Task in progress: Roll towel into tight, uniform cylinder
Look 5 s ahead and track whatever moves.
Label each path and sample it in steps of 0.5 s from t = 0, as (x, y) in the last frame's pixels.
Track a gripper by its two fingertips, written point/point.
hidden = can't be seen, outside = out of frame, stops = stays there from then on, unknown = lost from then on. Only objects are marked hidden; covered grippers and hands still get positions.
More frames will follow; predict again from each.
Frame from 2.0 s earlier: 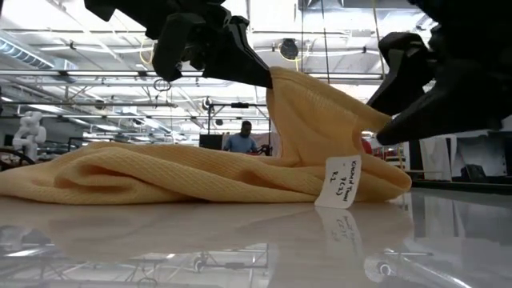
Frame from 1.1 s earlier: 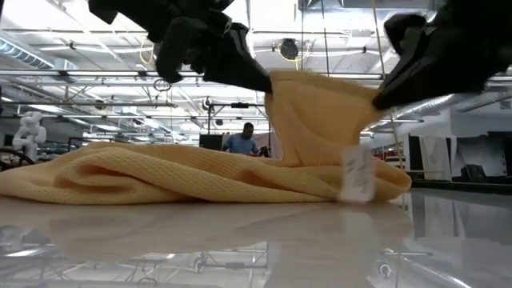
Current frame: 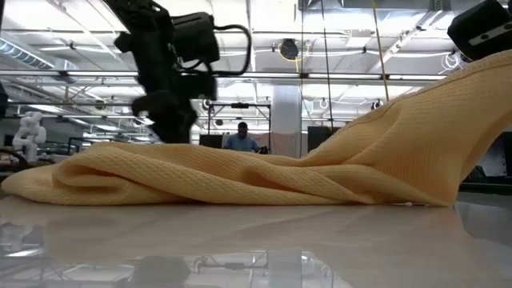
yellow towel: (280, 157) (280, 157) (280, 157) (277, 157) (260, 157) (237, 138) (249, 145) (261, 154) stops
robot's left gripper: (186, 163)/(181, 164) (174, 166)/(164, 168) (179, 175)/(168, 175) (165, 186)/(156, 187) (180, 154)/(180, 154) (187, 51)/(187, 51) (172, 84)/(172, 84) (175, 142)/(173, 144) (175, 124)/(174, 130) (184, 149)/(182, 148) (180, 156)/(175, 153)
robot's right gripper: outside outside outside outside (480, 76)/(480, 76) (404, 15)/(404, 15) (443, 23)/(443, 23) (421, 38)/(421, 38) (425, 39)/(425, 39) (430, 40)/(430, 40) (430, 47)/(430, 47)

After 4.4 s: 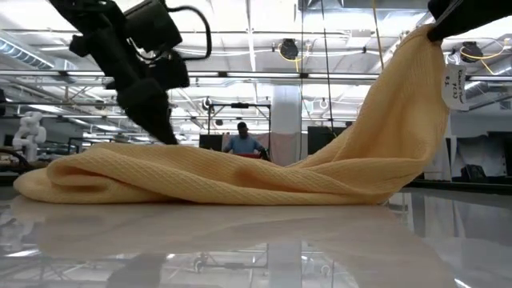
yellow towel: (262, 157) (261, 156) (259, 156) (254, 158) (244, 162) (236, 165) (236, 165) (236, 165) (238, 159) (238, 136) (268, 96)
robot's left gripper: (180, 151)/(179, 150) (182, 154)/(178, 150) (186, 149)/(186, 149) (199, 109)/(199, 109) (223, 115)/(223, 115) (215, 112)/(216, 111) (179, 140)/(182, 131) (187, 140)/(187, 130) (204, 122)/(204, 120) (233, 28)/(233, 28) outside
robot's right gripper: (429, 39)/(429, 39) (430, 47)/(430, 47) (429, 44)/(429, 44) (409, 38)/(409, 38) (387, 53)/(387, 53) (365, 72)/(365, 72) (363, 69)/(363, 69) (362, 67)/(362, 67) (358, 64)/(358, 64) (329, 15)/(329, 15) outside

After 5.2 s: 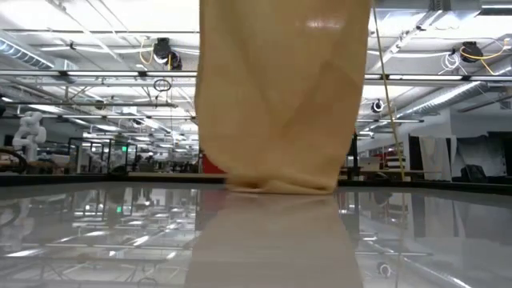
yellow towel: (280, 80) (258, 94) (236, 108) (243, 121) (230, 113) (215, 103) (204, 100) (230, 120) (237, 131) (231, 137) (228, 140)
robot's right gripper: outside outside outside outside (306, 2)/(306, 2) outside outside outside (302, 12)/(302, 12) (290, 34)/(290, 34) (280, 22)/(280, 22)

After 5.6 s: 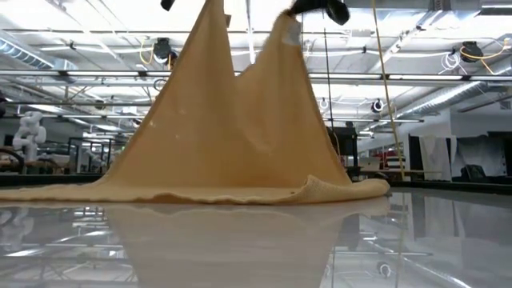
yellow towel: (228, 138) (229, 154) (230, 159) (226, 165) (220, 173) (218, 175) (218, 175) (219, 176) (226, 171) (230, 166) (231, 166)
robot's left gripper: outside (234, 49)/(234, 49) (251, 11)/(251, 11) (238, 60)/(238, 60) (246, 92)/(246, 92) (248, 90)/(248, 90) (246, 91)/(246, 91) (249, 102)/(249, 102) (256, 92)/(257, 91) (237, 83)/(237, 82) (239, 76)/(239, 76)
robot's right gripper: (292, 18)/(292, 18) (290, 73)/(290, 73) (294, 57)/(294, 57) (282, 108)/(282, 108) (288, 144)/(288, 144) (295, 154)/(295, 154) (286, 142)/(286, 142) (267, 122)/(267, 122) (253, 100)/(253, 100) (250, 86)/(251, 87) (250, 82)/(250, 83)

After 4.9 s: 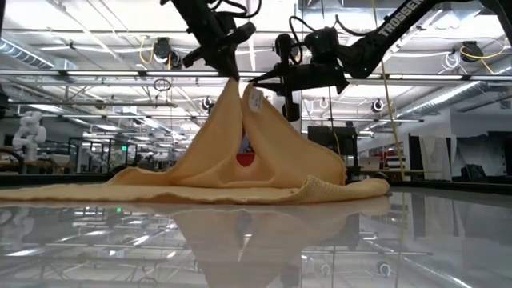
yellow towel: (230, 166) (232, 166) (231, 173) (230, 176) (227, 176) (218, 173) (220, 177) (221, 178) (221, 178) (219, 176) (216, 166)
robot's left gripper: (237, 78)/(237, 78) (237, 68)/(242, 67) (181, 101)/(184, 102) (203, 149)/(216, 145) (224, 160)/(228, 157) (238, 113)/(238, 113) (246, 122)/(247, 122) (246, 126)/(246, 126) (250, 131)/(252, 130) (260, 129)/(264, 125) (247, 84)/(256, 67)
robot's right gripper: (250, 82)/(250, 83) (247, 73)/(247, 74) (251, 84)/(251, 85) (256, 90)/(256, 91) (259, 101)/(259, 101) (264, 121)/(264, 121) (262, 119)/(263, 120) (273, 119)/(274, 120) (264, 123)/(264, 124) (263, 129)/(264, 131) (263, 129)/(264, 131)

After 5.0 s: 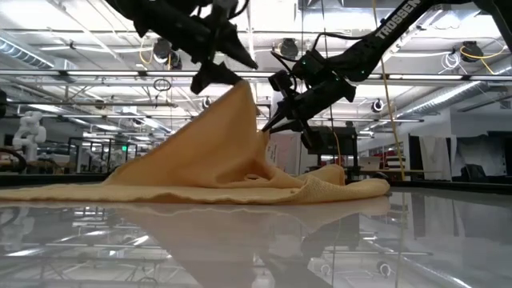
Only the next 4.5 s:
yellow towel: (216, 166) (219, 180) (219, 184) (219, 184) (219, 184) (219, 184) (220, 183) (221, 177) stops
robot's left gripper: (247, 84)/(256, 67) (245, 123)/(256, 110) (230, 128)/(230, 124) (231, 160)/(226, 157) (228, 170)/(224, 170) (223, 175)/(221, 174) (226, 136)/(226, 136) (237, 122)/(237, 122) (233, 115)/(233, 115) (231, 123)/(231, 123)
robot's right gripper: (263, 129)/(264, 131) (264, 131)/(266, 133) (277, 141)/(279, 143) (278, 139)/(279, 141) (277, 139)/(278, 141) (278, 140)/(280, 142) (278, 140)/(280, 142) (262, 125)/(264, 127) (262, 118)/(264, 123) (259, 112)/(262, 120)

